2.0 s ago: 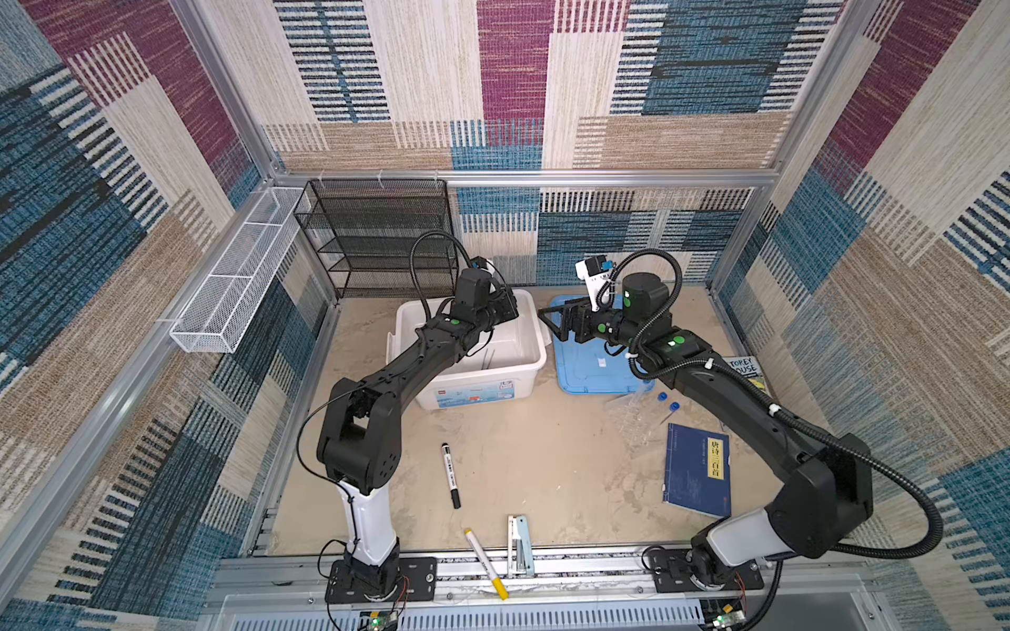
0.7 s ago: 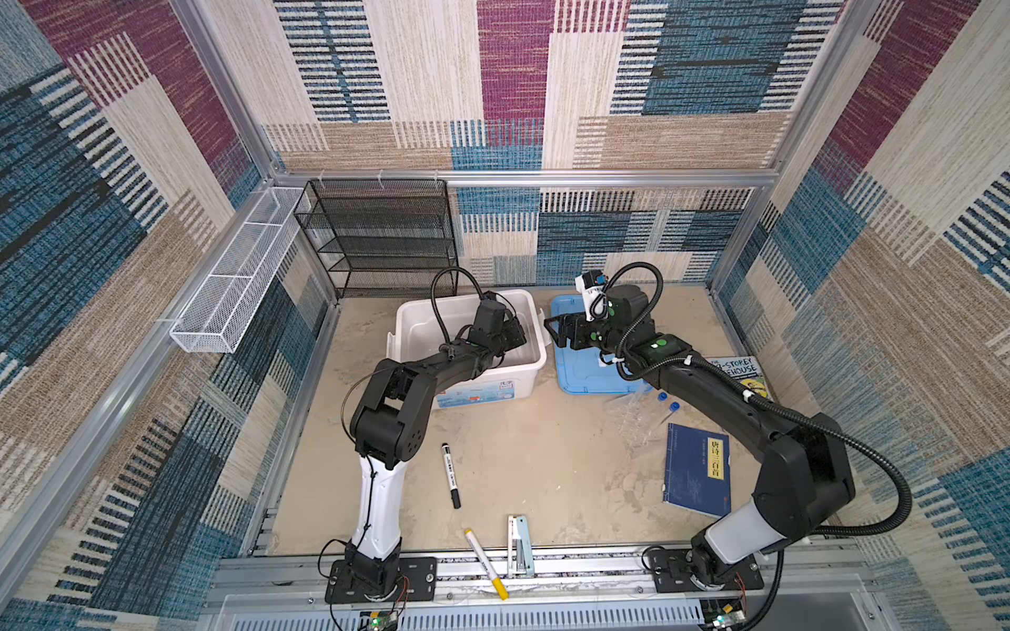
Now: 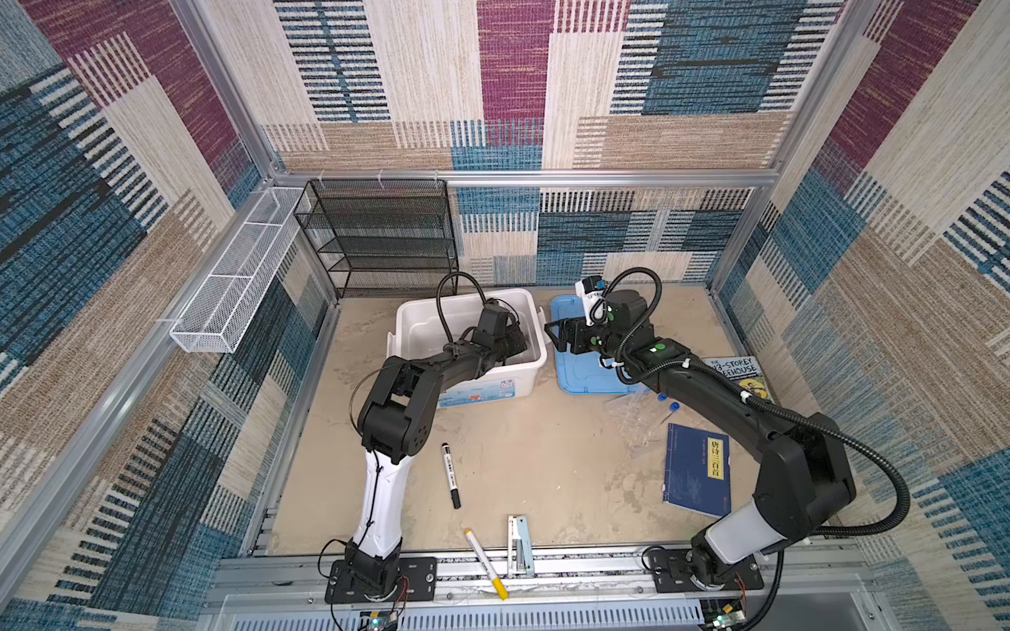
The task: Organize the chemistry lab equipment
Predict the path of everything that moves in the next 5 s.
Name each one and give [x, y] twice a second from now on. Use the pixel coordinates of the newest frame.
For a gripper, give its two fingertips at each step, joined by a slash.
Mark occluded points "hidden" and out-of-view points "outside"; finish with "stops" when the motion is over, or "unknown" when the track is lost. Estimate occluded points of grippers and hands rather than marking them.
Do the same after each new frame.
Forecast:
blue plastic lid: [600, 344] [600, 344] [600, 344] [600, 344] [600, 344] [600, 344] [600, 341] [604, 324] [606, 300] [595, 285] [577, 284]
robot's left gripper: [519, 339]/[524, 337] [515, 338]/[528, 333] [499, 315]/[530, 305] [480, 325]/[513, 316] [507, 377]/[537, 370] [514, 384]/[544, 376] [514, 381]/[544, 373] [507, 378]/[538, 370] [502, 369]/[535, 365] [514, 334]/[547, 337] [537, 313]/[554, 316]
robot's right gripper: [546, 327]/[574, 323] [545, 326]/[574, 322] [548, 305]/[581, 300] [601, 292]/[635, 295] [622, 327]/[650, 333] [638, 345]/[649, 347] [643, 346]/[645, 346] [652, 323]/[654, 324] [667, 298]/[669, 298] [676, 273]/[678, 274] [639, 286]/[640, 287]

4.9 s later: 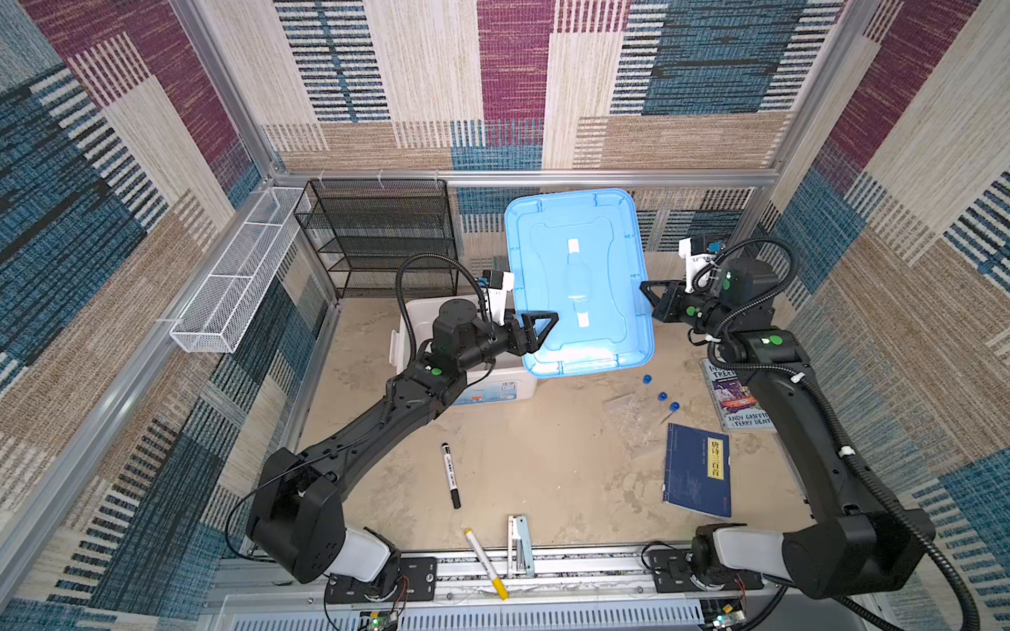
blue plastic lid: [579, 282] [571, 288] [570, 282] [546, 282] [541, 276] [530, 246] [509, 238] [479, 262] [472, 287] [494, 284] [489, 300]
white plastic storage bin: [472, 347] [472, 347] [472, 347] [472, 347] [472, 347] [472, 347] [472, 347] [472, 347] [476, 347] [493, 347] [494, 347]
robot's left gripper: [536, 313]/[557, 317] [527, 321]/[539, 322] [525, 322]/[528, 322] [501, 325]/[503, 325] [497, 324]/[498, 324] [462, 325]/[485, 317] [396, 312]/[415, 290] [390, 272]/[398, 244] [416, 274]/[423, 248] [431, 279]/[433, 274] [431, 304]/[432, 299]
robot's right gripper: [643, 284]/[645, 284] [632, 291]/[633, 291] [623, 289]/[628, 290] [593, 291]/[605, 284] [592, 293]/[593, 291] [595, 276]/[598, 274] [552, 261]/[559, 257] [526, 288]/[532, 282] [509, 318]/[514, 312] [503, 336]/[517, 312] [522, 314]/[559, 279]

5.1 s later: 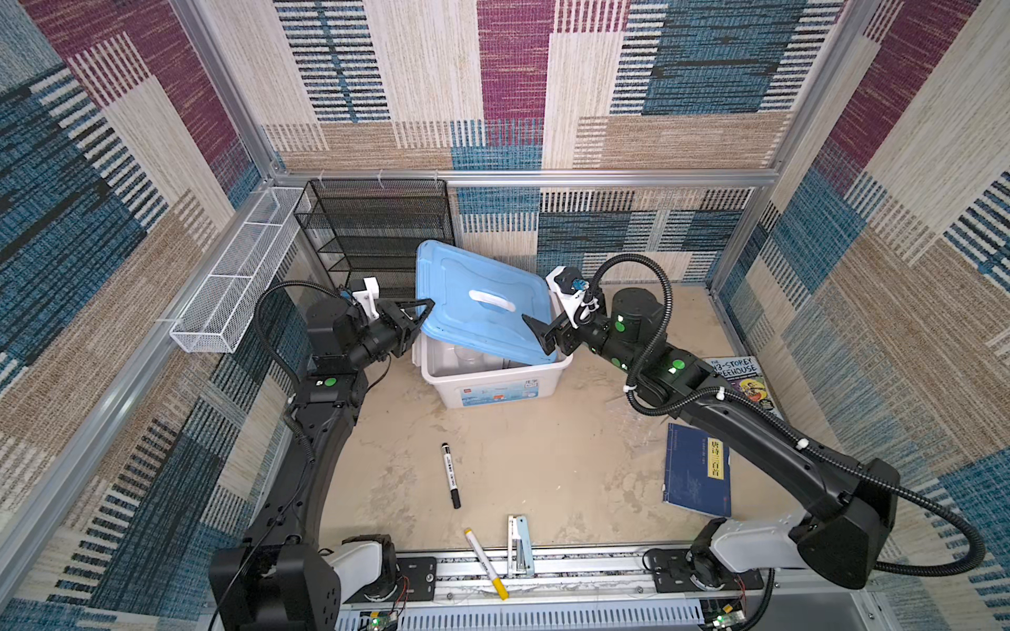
blue plastic lid: [488, 303] [488, 303] [490, 311] [493, 316] [496, 317] [499, 318] [503, 321] [506, 323] [505, 328] stops
robot's left gripper: [431, 307]/[432, 302] [429, 307]/[429, 302] [431, 319]/[430, 313] [433, 325]/[432, 320] [438, 336]/[437, 331] [438, 327]/[435, 322] [435, 317]/[432, 312] [443, 327]/[441, 322] [446, 347]/[444, 342] [441, 357]/[440, 345] [423, 363]/[432, 347]
robot's right gripper: [524, 316]/[560, 283] [546, 318]/[574, 310] [542, 323]/[565, 318] [548, 326]/[571, 325] stops

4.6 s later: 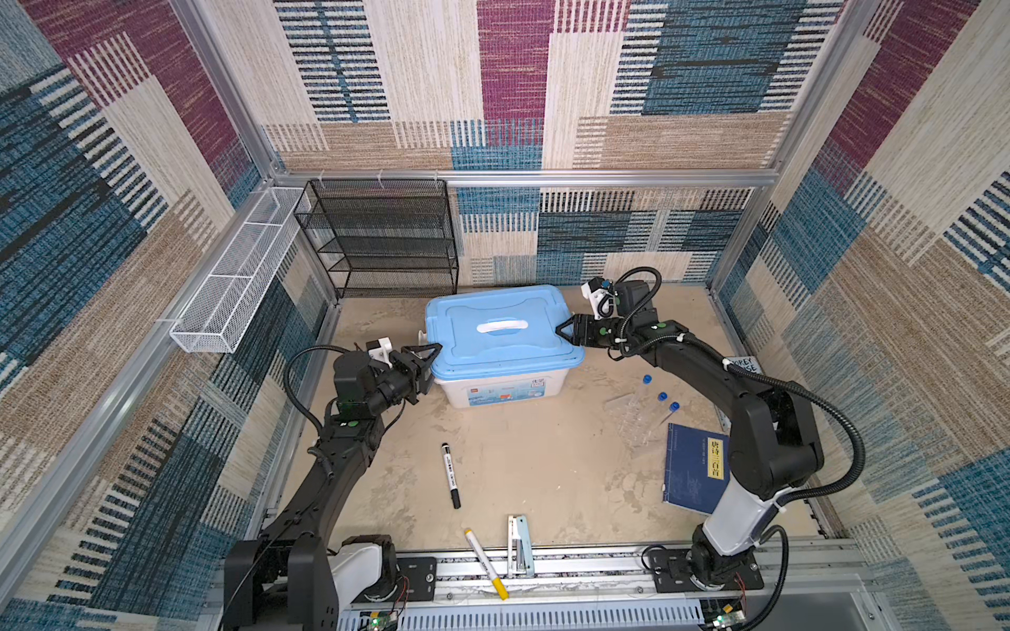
robot's left gripper: [440, 361]/[440, 346] [420, 365]/[431, 349] [408, 366]/[432, 345] [404, 367]/[426, 349] [428, 352]/[445, 336] [431, 347]/[451, 340] [430, 345]/[449, 338] [429, 347]/[449, 340] [431, 347]/[451, 340] [427, 345]/[448, 338] [436, 337]/[461, 327]

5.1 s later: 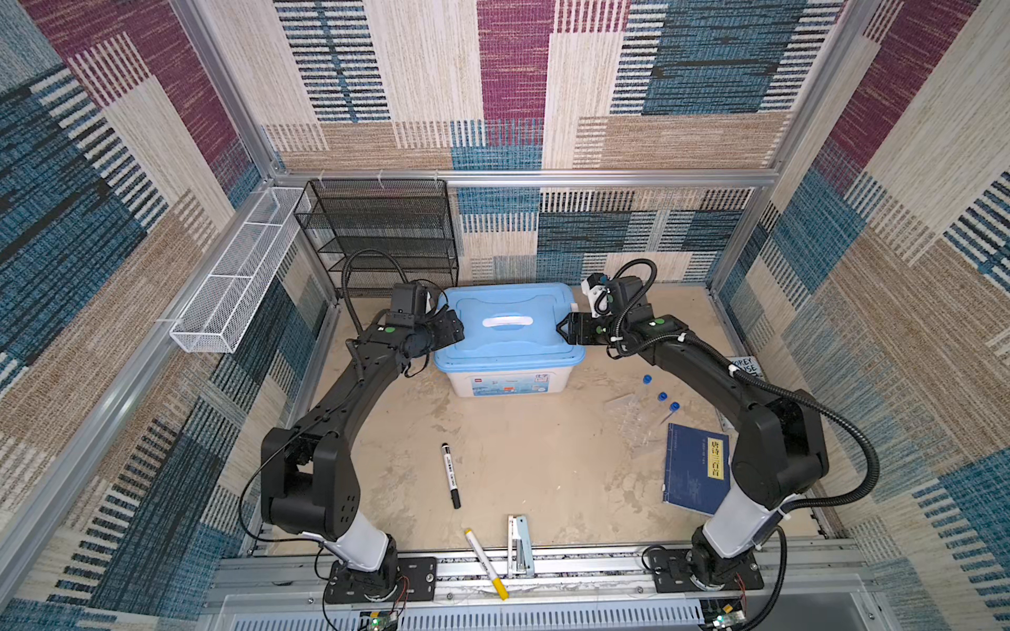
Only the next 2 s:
robot's left gripper: [432, 337]/[461, 325] [373, 358]/[399, 344] [348, 393]/[380, 380] [360, 393]/[396, 384] [378, 386]/[416, 382]
robot's right gripper: [558, 327]/[583, 327] [626, 305]/[663, 311] [680, 349]/[715, 365] [673, 365]/[709, 377] [656, 362]/[694, 365]

